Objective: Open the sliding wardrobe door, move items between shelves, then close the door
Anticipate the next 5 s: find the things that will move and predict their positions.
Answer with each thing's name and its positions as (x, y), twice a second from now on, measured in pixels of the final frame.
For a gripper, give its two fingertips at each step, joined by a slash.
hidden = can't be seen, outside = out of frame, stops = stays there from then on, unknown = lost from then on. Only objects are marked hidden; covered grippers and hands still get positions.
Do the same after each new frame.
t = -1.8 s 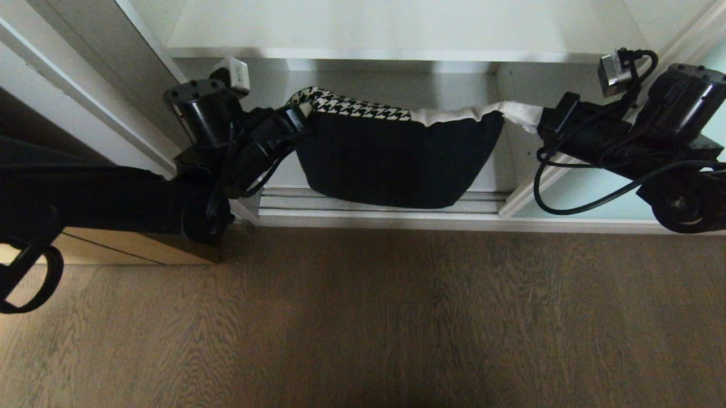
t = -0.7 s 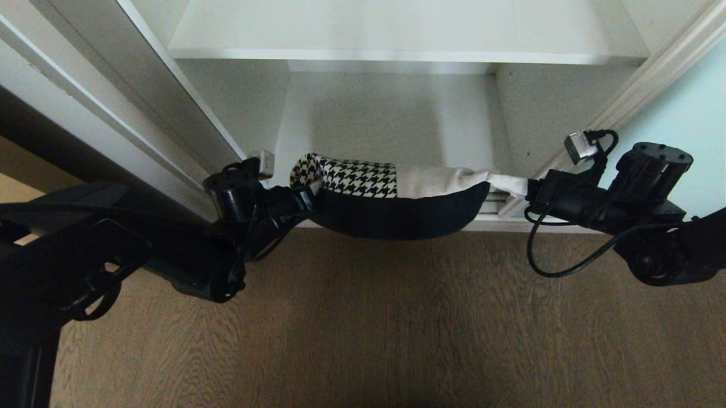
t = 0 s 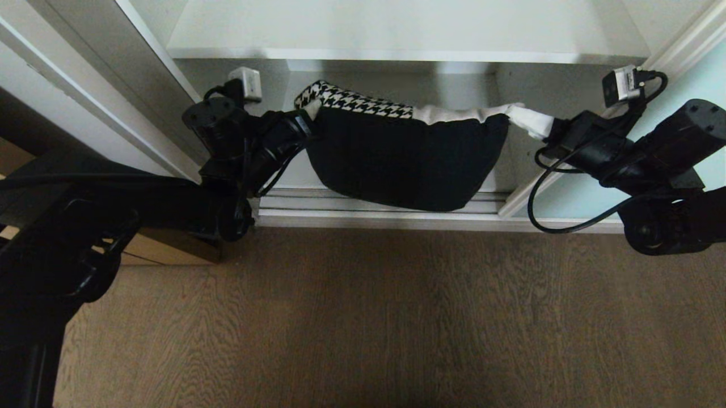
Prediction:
houndstooth patchwork cushion: (405, 148) (396, 169) (389, 197) (375, 231) (366, 242) (364, 237) (362, 238) (362, 246) (362, 253) (358, 253) (356, 248)
robot's left gripper: (312, 104)/(314, 104) (316, 113)/(318, 113) (316, 193)/(318, 193) (297, 211)/(299, 210) (319, 159)/(320, 159) (323, 160)/(324, 159) (300, 172)/(302, 172) (301, 187)/(302, 186) (306, 187)/(308, 186) stops
robot's right gripper: (512, 108)/(512, 109) (500, 131)/(500, 131) (484, 196)/(484, 196) (477, 223)/(477, 223) (479, 232)/(479, 232) (476, 236)/(476, 236) (469, 237)/(469, 237) (449, 230)/(449, 230) (433, 263)/(433, 263) (421, 264)/(434, 265) (415, 250)/(433, 252)

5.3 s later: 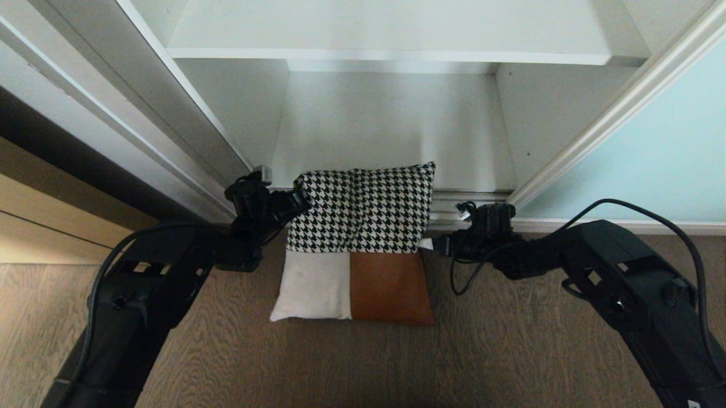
houndstooth patchwork cushion: (356, 245) (359, 246) (361, 247) (362, 249) (358, 255) (359, 254) (363, 245) (373, 223) (383, 209) (383, 213) (382, 218)
robot's left gripper: (308, 189)/(309, 189) (308, 190)/(310, 190) (308, 190)/(309, 190) (308, 191)/(310, 191) (308, 191)/(310, 191) (308, 192)/(310, 191) (308, 191)/(309, 190) (305, 179)/(306, 179) (303, 170)/(305, 169) (297, 181)/(299, 180) (296, 177)/(297, 176)
robot's right gripper: (413, 241)/(432, 244) (416, 238)/(435, 241) (426, 237)/(446, 241) (427, 237)/(448, 241) (414, 248)/(432, 250) (423, 246)/(424, 246) (425, 230)/(425, 231) (434, 202)/(434, 202) (449, 180)/(449, 181) (449, 186)/(449, 186) (447, 191)/(448, 192)

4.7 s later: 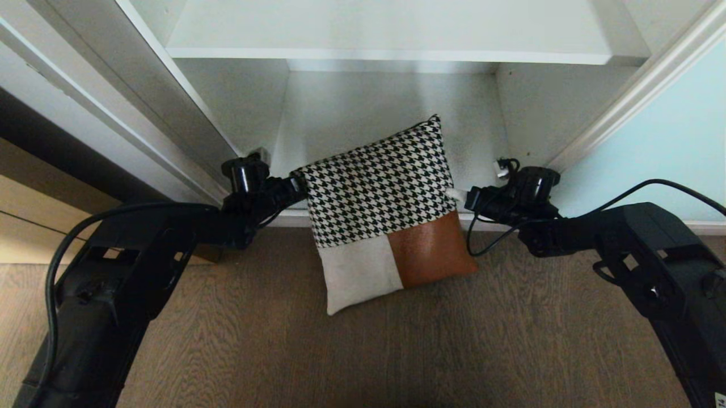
light blue sliding wardrobe door: (649, 145) (649, 145) (652, 177) (655, 211) (658, 236) stops
robot's left gripper: (297, 180)/(298, 180) (295, 179)/(297, 179) (296, 182)/(298, 181) (298, 182)/(299, 182) (297, 173)/(298, 172) (292, 173)/(294, 173) (284, 172)/(296, 168) (277, 173)/(303, 164) (311, 229)/(327, 222) (320, 290)/(321, 290) (321, 287)/(321, 287)

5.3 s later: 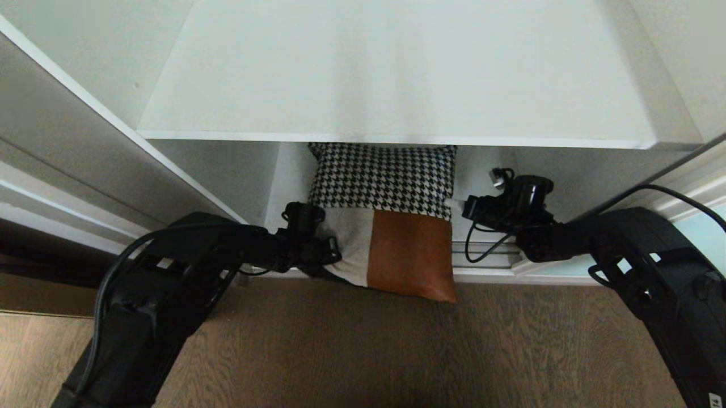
houndstooth patchwork cushion: (380, 214) (385, 206) (388, 201) (388, 201) (389, 200) (390, 198) (391, 197) (393, 197) (389, 193) (378, 180) (378, 179)
robot's left gripper: (322, 251)/(323, 251) (315, 211)/(316, 211) (310, 208)/(310, 207) (311, 214)/(311, 214) (314, 216)/(315, 216) (319, 217)/(320, 217) (322, 217)/(322, 216) (321, 214)/(322, 213) (321, 216)/(322, 216) (326, 221)/(326, 221) (334, 247)/(334, 247)
robot's right gripper: (445, 201)/(445, 201) (442, 202)/(443, 203) (439, 205)/(441, 206) (447, 194)/(459, 198) (454, 192)/(466, 194) (438, 210)/(439, 210) (417, 234)/(417, 234) (416, 246)/(416, 246) (416, 235)/(417, 235) (420, 206)/(421, 206) (424, 207)/(425, 207)

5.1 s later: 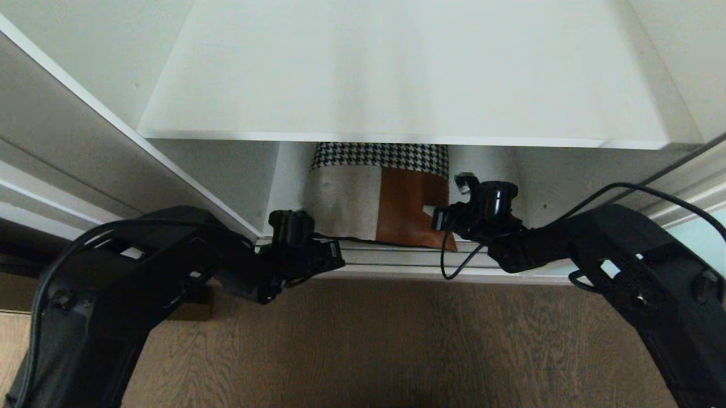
houndstooth patchwork cushion: (378, 179) (378, 179) (378, 179) (378, 176) (377, 161) (376, 145) stops
light blue sliding wardrobe door: (658, 236) (658, 236) (658, 236) (657, 230) (655, 202) (652, 168) stops
robot's left gripper: (336, 251)/(337, 251) (332, 248)/(332, 248) (313, 254)/(313, 254) (305, 259)/(305, 259) (293, 261)/(294, 261) (289, 260)/(290, 260) (239, 231)/(240, 231) (60, 248)/(62, 248) outside outside outside
robot's right gripper: (425, 208)/(425, 208) (424, 215)/(425, 215) (422, 226)/(422, 226) (421, 232)/(421, 232) (426, 241)/(427, 241) (431, 250)/(431, 250) (463, 255)/(464, 255) (537, 282)/(538, 282) (639, 319)/(640, 318) (690, 339)/(690, 339) (720, 335)/(721, 335)

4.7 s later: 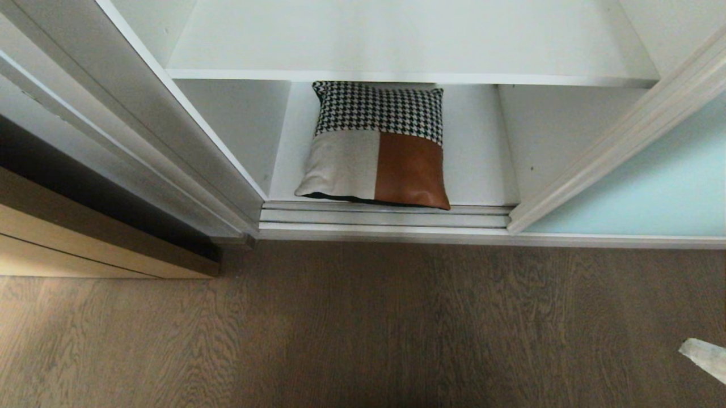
light blue sliding wardrobe door: (652, 168) (652, 168) (652, 168) (652, 168) (652, 168) (652, 168) (652, 168) (652, 168) (650, 164) (644, 158) (639, 152)
robot's right gripper: (701, 348)/(701, 347) outside outside outside outside outside outside outside outside outside (709, 57)/(709, 58)

